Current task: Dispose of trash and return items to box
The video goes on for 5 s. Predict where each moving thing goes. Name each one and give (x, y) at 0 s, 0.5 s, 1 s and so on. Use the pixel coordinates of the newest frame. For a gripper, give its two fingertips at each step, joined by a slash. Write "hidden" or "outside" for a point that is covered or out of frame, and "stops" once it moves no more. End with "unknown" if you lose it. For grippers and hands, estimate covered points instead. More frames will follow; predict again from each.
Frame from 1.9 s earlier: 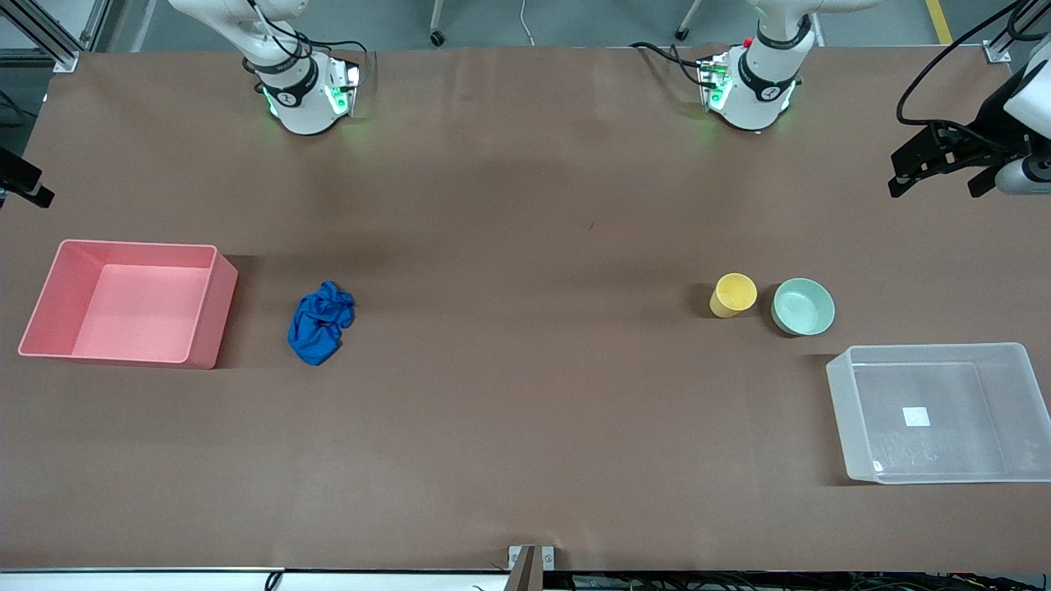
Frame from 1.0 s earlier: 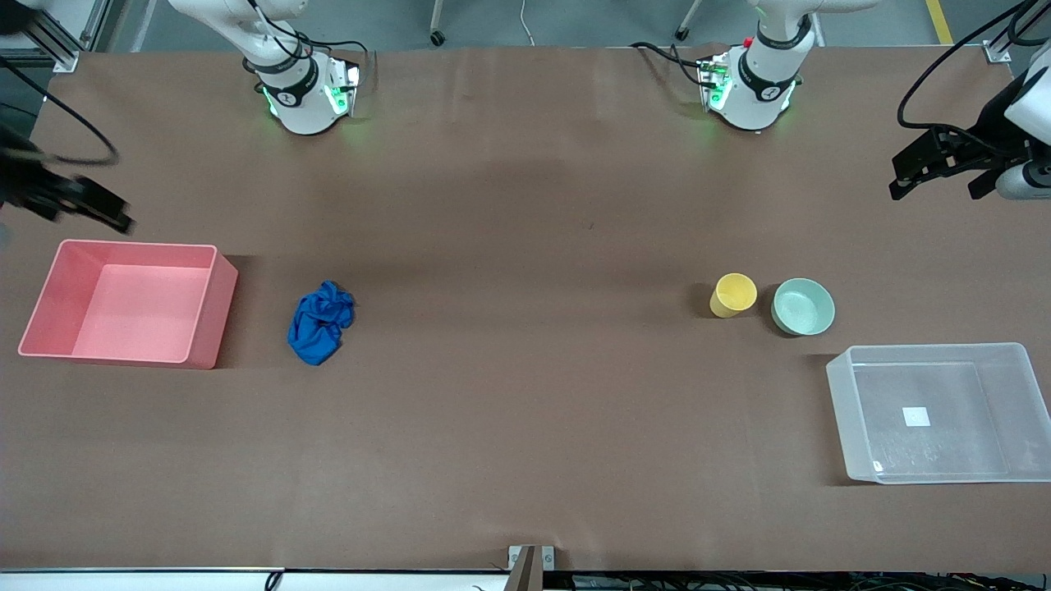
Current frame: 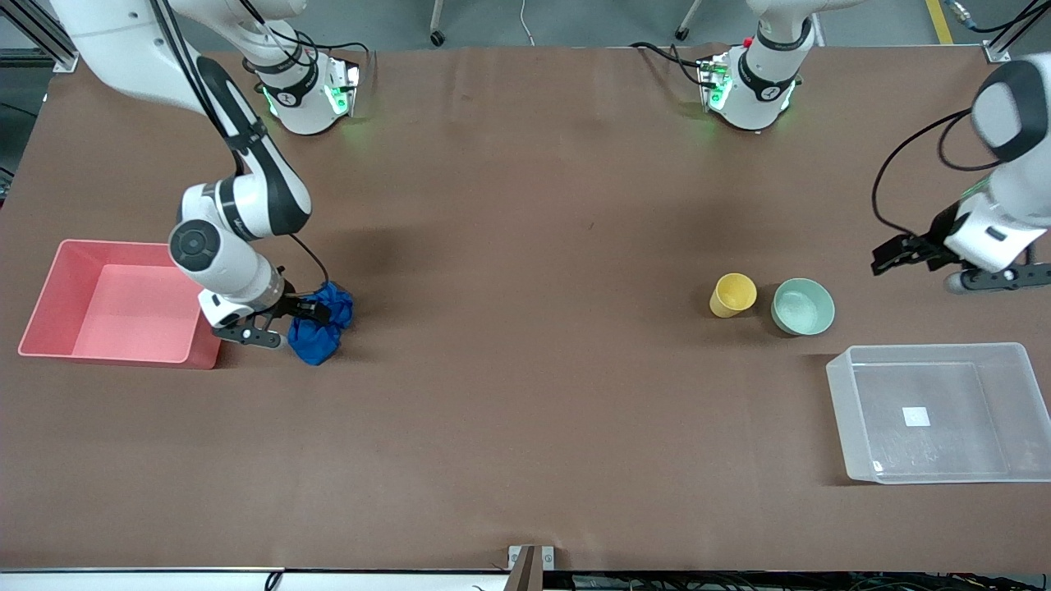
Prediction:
crumpled blue cloth: (320, 322) (322, 322) (313, 318) (222, 299) (132, 280) (137, 291) (158, 304) (172, 310) stops
mint green bowl: (803, 307) (803, 307) (803, 308) (800, 311) (797, 315) (851, 323) (910, 360) (941, 410) (912, 422) (901, 424) (900, 424)
robot's left gripper: (876, 270)/(927, 266) (833, 299)/(876, 296) (808, 315)/(848, 311) (797, 315)/(832, 310) (812, 320)/(820, 319) (867, 319)/(869, 319) (936, 369)/(937, 369) (966, 413)/(968, 413) (940, 428)/(943, 428) (929, 429)/(947, 430) (965, 407)/(1020, 410)
robot's right gripper: (281, 313)/(322, 321) (300, 318)/(336, 325) (319, 324)/(325, 326) (271, 304)/(275, 305) (115, 273)/(120, 273) (88, 285)/(93, 285) (133, 299)/(155, 297) (90, 304)/(141, 303) (73, 243)/(130, 250) outside/(44, 194) outside/(57, 193)

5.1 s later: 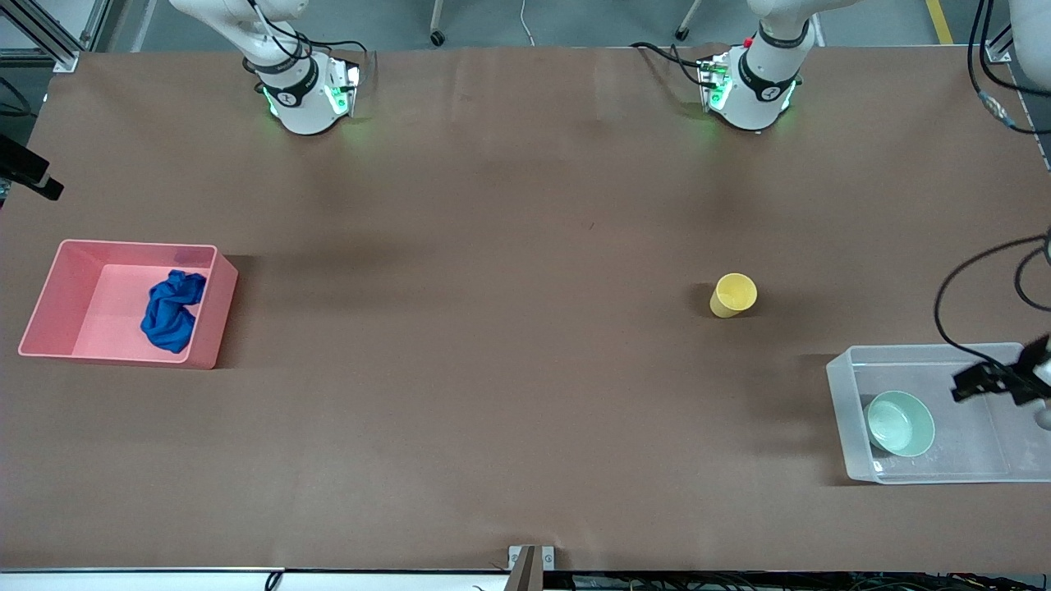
yellow cup: (732, 295) (732, 295) (732, 295) (732, 296) (730, 297) (739, 313) (817, 354) (926, 398) (925, 409) (914, 414) (910, 415)
robot's left gripper: (956, 397)/(1011, 400) (829, 322)/(876, 325) (760, 287)/(801, 292) (742, 294)/(778, 299) (734, 298)/(752, 300) (752, 316)/(753, 316) (834, 356)/(835, 356) (949, 408)/(950, 408) (938, 421)/(940, 421) (928, 419)/(937, 420) (941, 421)/(991, 431)

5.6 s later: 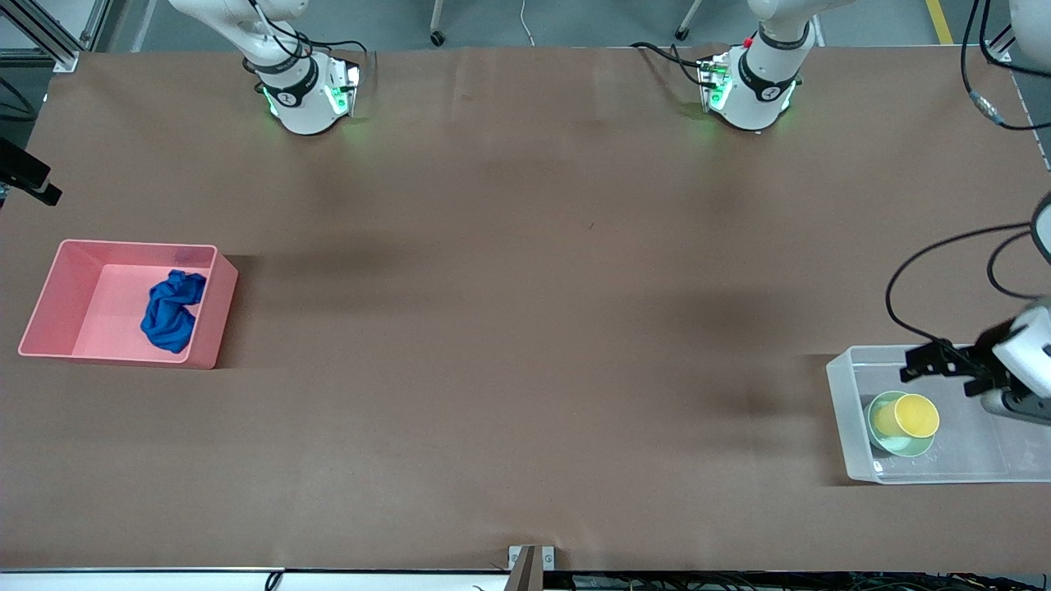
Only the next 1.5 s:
robot's left gripper: (906, 378)/(964, 391) (888, 327)/(951, 339) (892, 308)/(959, 319) (911, 280)/(983, 291)

